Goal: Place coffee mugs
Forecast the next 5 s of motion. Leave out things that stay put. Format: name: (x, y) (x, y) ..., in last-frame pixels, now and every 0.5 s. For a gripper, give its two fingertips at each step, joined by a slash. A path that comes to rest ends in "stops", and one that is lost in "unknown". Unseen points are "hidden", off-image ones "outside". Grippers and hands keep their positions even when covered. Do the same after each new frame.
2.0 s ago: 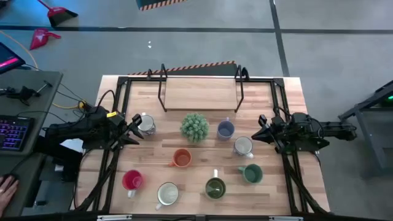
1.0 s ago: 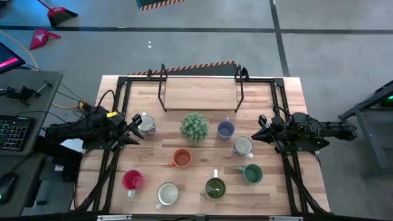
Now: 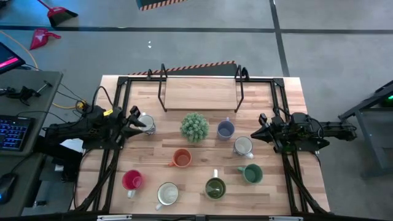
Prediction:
white mug with blue pattern: (147, 125) (147, 125) (147, 125) (147, 125) (147, 125) (147, 125) hidden hidden hidden (165, 111) (170, 99)
robot's left gripper: (147, 126)/(144, 131) (148, 117)/(146, 122) (144, 114)/(142, 119) (153, 109)/(152, 114) (158, 112)/(159, 116) (150, 123)/(152, 126) (149, 127)/(152, 130) (149, 129)/(152, 132) (158, 131)/(158, 131) (165, 124)/(165, 124) (172, 97)/(172, 97)
robot's right gripper: (251, 137)/(251, 136) (250, 133)/(250, 132) (255, 121)/(255, 120) (252, 115)/(252, 112) (252, 113)/(252, 110) (252, 115)/(253, 112) (253, 115)/(253, 112) (253, 115)/(253, 112) (253, 115)/(253, 112) (253, 115)/(253, 112) (252, 110)/(252, 106)

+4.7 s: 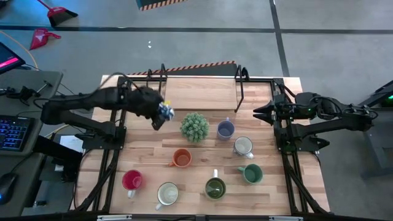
white mug with blue pattern: (165, 111) (174, 91) hidden hidden hidden (176, 80) stops
robot's left gripper: (168, 115)/(168, 115) (176, 91)/(176, 91) (187, 95)/(187, 96) (190, 93)/(190, 93) (182, 82)/(182, 82) (179, 89)/(179, 89) (178, 87)/(178, 88) (177, 85)/(179, 89) (175, 78)/(178, 83) (179, 93)/(181, 98) (167, 126)/(167, 134)
robot's right gripper: (252, 115)/(253, 111) (252, 111)/(252, 106) (252, 112)/(252, 108) (247, 118)/(247, 114) (245, 120)/(244, 116) (244, 119)/(244, 115) (243, 120)/(243, 116) (243, 121)/(243, 117) (243, 121)/(243, 117) (245, 129)/(244, 125) (246, 131)/(244, 127)

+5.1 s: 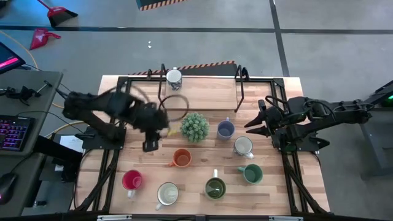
lavender mug: (225, 130) (225, 130) (225, 130) (225, 130) (225, 130) (225, 127) (221, 113) (208, 94) hidden hidden (204, 93)
robot's left gripper: (161, 128)/(162, 137) (156, 147)/(157, 154) (161, 142)/(163, 149) stops
robot's right gripper: (246, 132)/(245, 128) (230, 132)/(230, 129) (226, 136)/(226, 133) (224, 139)/(224, 135) (222, 140)/(222, 136) (222, 136)/(222, 136) (215, 124)/(215, 124) (203, 94)/(203, 94) (198, 90)/(198, 90) (198, 95)/(198, 95) (199, 98)/(199, 98)

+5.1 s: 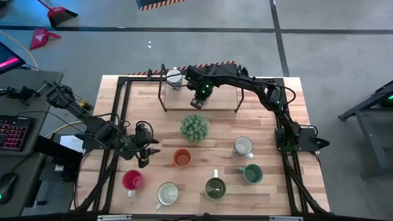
lavender mug: (204, 93) (204, 93) (205, 94) (204, 94) (204, 93) (204, 93) (204, 93) (204, 92) (200, 90) (196, 87) (193, 84)
robot's right gripper: (199, 98)/(199, 98) (199, 100)/(199, 100) (201, 100)/(201, 100) (200, 100)/(200, 100) (199, 100)/(201, 98) (199, 94)/(201, 90) (213, 98)/(214, 96) (212, 99)/(212, 99) (206, 95)/(206, 95) (201, 92)/(202, 91) (197, 90)/(197, 89)

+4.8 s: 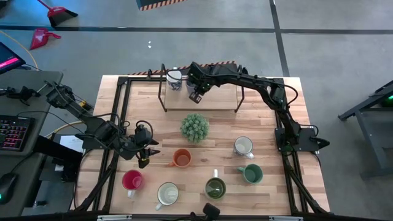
robot's left gripper: (159, 144)/(160, 151) (159, 144)/(160, 151) (159, 144)/(160, 151) (159, 144)/(160, 151) (160, 141)/(161, 148) (160, 141)/(162, 148) (169, 132)/(171, 139) (159, 123)/(157, 131) (141, 141)/(138, 149) (131, 160)/(130, 167) (133, 166)/(132, 174)
robot's right gripper: (198, 90)/(198, 90) (197, 88)/(197, 88) (195, 93)/(195, 92) (193, 103)/(193, 103) (215, 107)/(215, 107) (241, 130)/(241, 130) (227, 134)/(227, 134) (225, 126)/(225, 126) stops

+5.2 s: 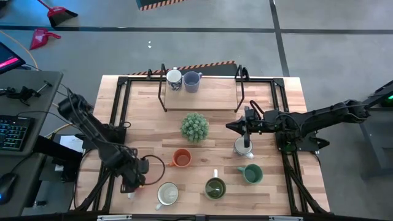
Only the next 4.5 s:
red mug with white handle: (133, 182) (133, 183) (136, 177) (151, 152) (170, 120) (176, 98) stops
robot's left gripper: (135, 170)/(134, 178) (139, 172)/(139, 180) (142, 170)/(142, 170) (149, 145)/(149, 145) (169, 104)/(169, 104) (175, 92)/(175, 92) stops

